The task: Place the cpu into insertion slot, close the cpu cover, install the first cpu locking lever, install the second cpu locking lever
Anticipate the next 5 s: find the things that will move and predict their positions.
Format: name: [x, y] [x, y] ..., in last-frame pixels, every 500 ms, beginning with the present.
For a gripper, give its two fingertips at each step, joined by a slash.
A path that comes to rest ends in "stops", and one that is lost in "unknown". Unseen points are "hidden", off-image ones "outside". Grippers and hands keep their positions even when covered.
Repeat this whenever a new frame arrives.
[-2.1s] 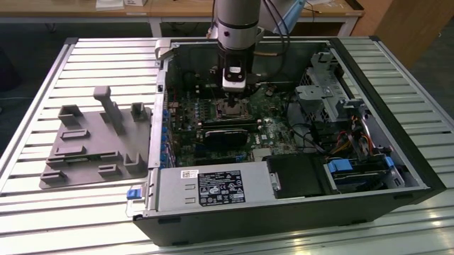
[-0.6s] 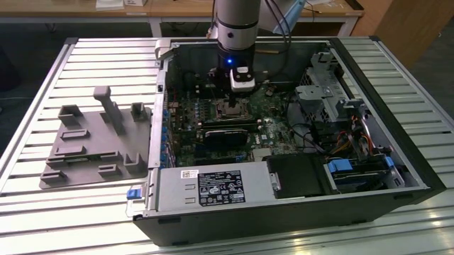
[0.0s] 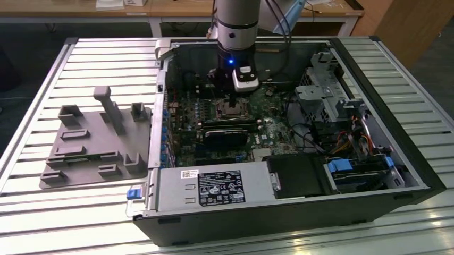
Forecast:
gripper: [233, 108]/[233, 108] [233, 108]/[233, 108] [233, 108]/[233, 108] [233, 108]/[233, 108] [233, 108]/[233, 108] [233, 109]/[233, 109] [232, 110]/[232, 110] [230, 110]/[230, 110] [227, 110]/[227, 110] [226, 110]/[225, 110] [224, 110]/[224, 110]

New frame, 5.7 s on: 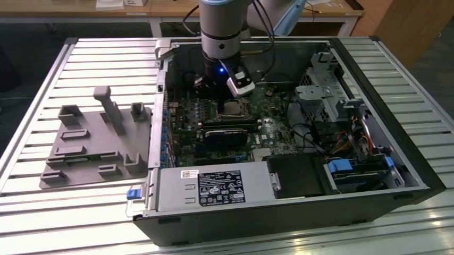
gripper: [222, 111]/[221, 111] [221, 112]/[221, 112] [222, 112]/[221, 112] [222, 112]/[222, 112] [223, 111]/[223, 111] [223, 111]/[223, 111] [223, 110]/[223, 110] [224, 110]/[224, 110] [230, 109]/[230, 109] [233, 109]/[232, 109] [233, 108]/[233, 108]

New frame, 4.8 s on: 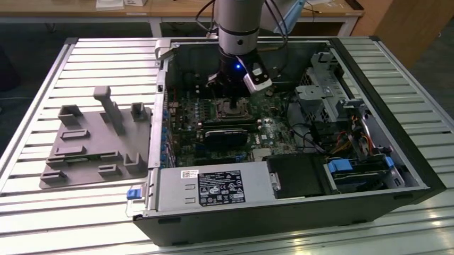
gripper: [233, 109]/[233, 109] [233, 106]/[233, 106] [234, 103]/[233, 103] [234, 101]/[234, 101] [234, 100]/[234, 100] [234, 100]/[234, 100] [234, 100]/[233, 100] [231, 100]/[231, 100] [227, 100]/[227, 100] [221, 101]/[221, 101] [216, 101]/[215, 101]

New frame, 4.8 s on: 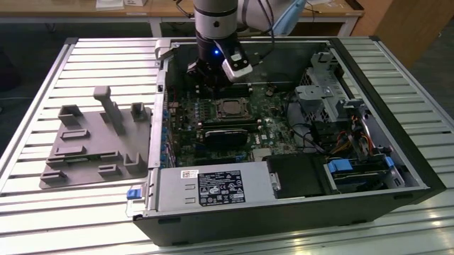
gripper: [218, 101]/[218, 101] [213, 101]/[212, 101] [209, 101]/[208, 101] [207, 99]/[206, 99] [205, 95]/[205, 95] [205, 91]/[205, 91] [205, 89]/[205, 89] [205, 89]/[205, 89] [208, 89]/[208, 89] [213, 88]/[213, 88] [218, 88]/[217, 88]

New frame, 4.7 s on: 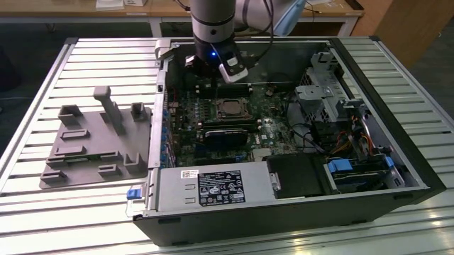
metal cpu locking lever: [216, 89] [223, 92] [228, 94] stops
gripper: [215, 88]/[214, 88] [219, 88]/[219, 88] [221, 88]/[221, 88] [221, 88]/[221, 88] [223, 89]/[222, 89] [224, 90]/[224, 90] [226, 91]/[226, 91] [228, 93]/[228, 93] stops

